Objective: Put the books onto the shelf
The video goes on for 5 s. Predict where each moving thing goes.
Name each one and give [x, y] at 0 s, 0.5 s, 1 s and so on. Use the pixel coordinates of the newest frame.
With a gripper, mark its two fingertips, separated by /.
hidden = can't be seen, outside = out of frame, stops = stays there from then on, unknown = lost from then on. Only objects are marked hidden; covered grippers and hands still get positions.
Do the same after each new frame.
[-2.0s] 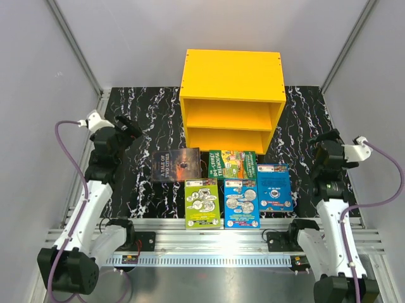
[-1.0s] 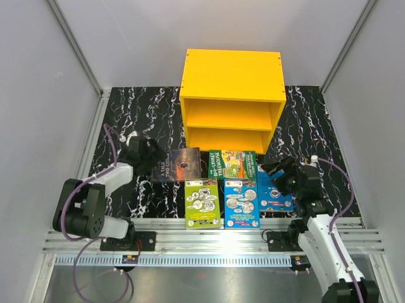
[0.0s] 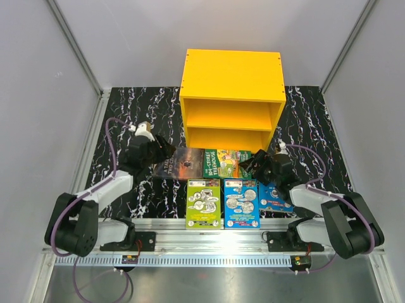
dark A Tale of Two Cities book: [179, 163] [177, 163] [177, 163] [174, 160] [168, 152] [173, 152] [179, 151] [180, 156] [182, 162] [181, 170] [185, 177]
dark green 104-Storey Treehouse book: [227, 164] [224, 164] [224, 163] [221, 163] [212, 163] [221, 163] [225, 162] [229, 163] [234, 164] stops
robot's left gripper: [166, 151]/[175, 148] [164, 153]/[177, 150] [157, 154]/[168, 150] [160, 153]/[160, 153] [159, 135]/[159, 135] [161, 135]/[161, 135] [165, 136]/[165, 136] [169, 143]/[169, 143] [170, 152]/[170, 152] [166, 170]/[180, 164] [150, 169]/[170, 161]
robot's right gripper: [240, 164]/[252, 173] [236, 165]/[248, 172] [236, 165]/[248, 172] [233, 167]/[246, 173] [221, 173]/[234, 177] [231, 154]/[246, 160] [188, 170]/[198, 179] [177, 172]/[185, 184] [178, 167]/[184, 179] [183, 176]/[184, 179] [183, 193]/[186, 194]

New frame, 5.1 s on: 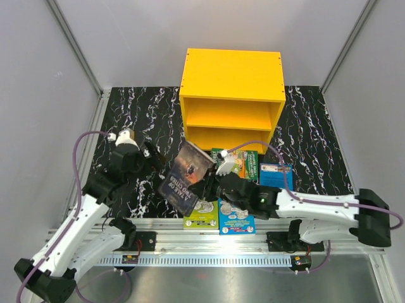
dark A Tale of Two Cities book: [186, 178] [219, 109] [248, 83] [265, 68] [263, 72] [260, 76] stops
robot's left gripper: [145, 166]/[165, 158] [138, 169]/[158, 161] [138, 170]/[158, 162] [140, 172]/[161, 164] [142, 171]/[162, 164] [141, 171]/[161, 164] [143, 171]/[163, 165] [164, 190]/[183, 184] [184, 189]/[202, 185] stops
robot's right gripper: [190, 186]/[193, 185] [235, 88]/[240, 89] [262, 67]/[265, 70] [260, 79]/[261, 83] [257, 85]/[257, 89] [252, 70]/[256, 92] [249, 98]/[259, 118] [220, 168]/[236, 178] [200, 174]/[214, 181] [199, 173]/[212, 180] [200, 180]/[216, 186]

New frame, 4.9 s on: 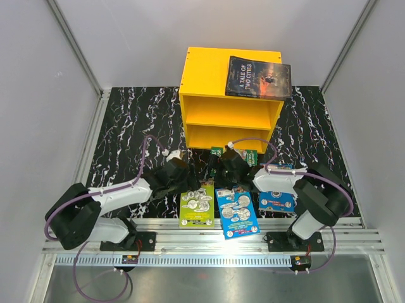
lime green 65-Storey Treehouse book: [197, 203] [199, 204] [199, 204] [198, 203] [196, 202] [203, 201] [212, 200] [218, 197] [223, 190] [227, 165] [238, 139]
light blue book with cartoon bubbles: [237, 212] [239, 214] [240, 214] [240, 215] [240, 215] [243, 215] stops
robot's left gripper: [183, 188]/[201, 185] [186, 190]/[204, 187] [186, 189]/[203, 186] [186, 188]/[204, 185] [185, 187]/[202, 184] [180, 180]/[199, 177] [186, 186]/[199, 186] [208, 197]/[215, 199] [217, 190]/[220, 191] [210, 159]/[214, 163] [237, 145]/[239, 148]
robot's right gripper: [199, 178]/[214, 185] [203, 180]/[221, 186] [202, 181]/[214, 187] [201, 181]/[210, 185] [205, 192]/[206, 193] [211, 191]/[212, 191] [225, 189]/[226, 189] [226, 189]/[227, 189] [229, 185]/[243, 191] [251, 184]/[265, 191] [260, 188]/[274, 195]

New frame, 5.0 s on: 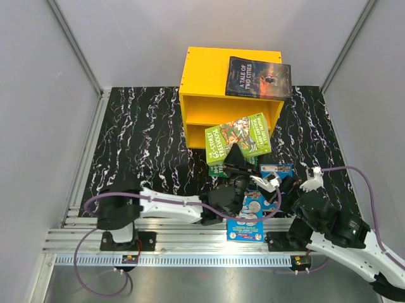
lime green 65-Storey Treehouse book: [238, 139] [232, 123] [220, 112] [214, 112] [213, 113] [213, 112] [212, 112] stops
robot's left gripper: [237, 145]/[239, 148] [234, 128]/[235, 130] [222, 115]/[222, 118] [206, 108]/[208, 120] [197, 103]/[202, 121] [192, 102]/[202, 123] [192, 108]/[202, 128] [189, 111]/[203, 129] [179, 113]/[184, 117] [207, 141]/[207, 141] [214, 128]/[214, 128]
robot's right gripper: [260, 188]/[274, 195] [261, 189]/[275, 196] [258, 187]/[273, 194] [251, 188]/[266, 195] [250, 189]/[265, 195] [253, 191]/[268, 198] [253, 192]/[268, 199] [251, 192]/[266, 199] [247, 193]/[263, 200] stops

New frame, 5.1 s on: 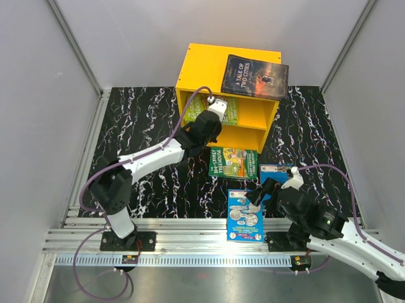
dark green 104-Storey Treehouse book: [233, 163] [233, 163] [233, 163] [233, 163] [231, 163] [225, 164] [225, 164] [225, 164] [223, 166] [221, 168] [220, 169]
robot's left gripper: [213, 128]/[213, 128] [205, 124]/[205, 124] [187, 131]/[203, 135] [194, 152]/[210, 156] [207, 159]/[221, 163] [217, 163]/[229, 166] [211, 165]/[224, 168] [196, 162]/[212, 165] [202, 160]/[218, 163] [202, 158]/[218, 162] [187, 168]/[203, 167]
robot's right gripper: [247, 194]/[263, 201] [248, 194]/[264, 201] [247, 189]/[266, 195] [249, 157]/[265, 167] [242, 152]/[256, 160] [241, 160]/[251, 168] [244, 159]/[254, 167] [240, 155]/[250, 162] [237, 163]/[243, 167] [236, 170]/[237, 170] [237, 169]/[239, 170]

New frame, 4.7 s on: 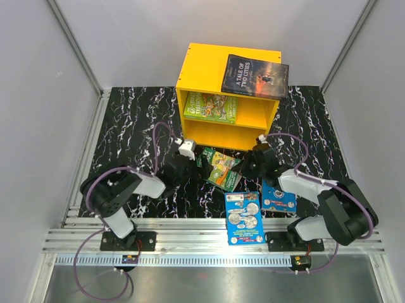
dark green 104-Storey Treehouse book: [220, 169] [220, 169] [220, 169] [218, 177] [219, 163] [229, 148] [228, 131] [216, 115] [212, 111] stops
robot's left gripper: [196, 163]/[213, 167] [187, 168]/[201, 165] [202, 177]/[208, 168] [210, 178]/[211, 176] [210, 166]/[213, 165] [225, 149]/[228, 149] [222, 126]/[224, 125] [204, 114]/[206, 112] [194, 107]/[201, 93] stops
robot's right gripper: [234, 170]/[236, 171] [237, 171]/[239, 173] [234, 169]/[235, 171] [233, 180]/[234, 181] [248, 169]/[260, 178] [260, 186]/[274, 196] [261, 188]/[275, 198] [260, 190]/[274, 200] [257, 190]/[271, 200] [250, 189]/[264, 198] [227, 150]/[227, 150]

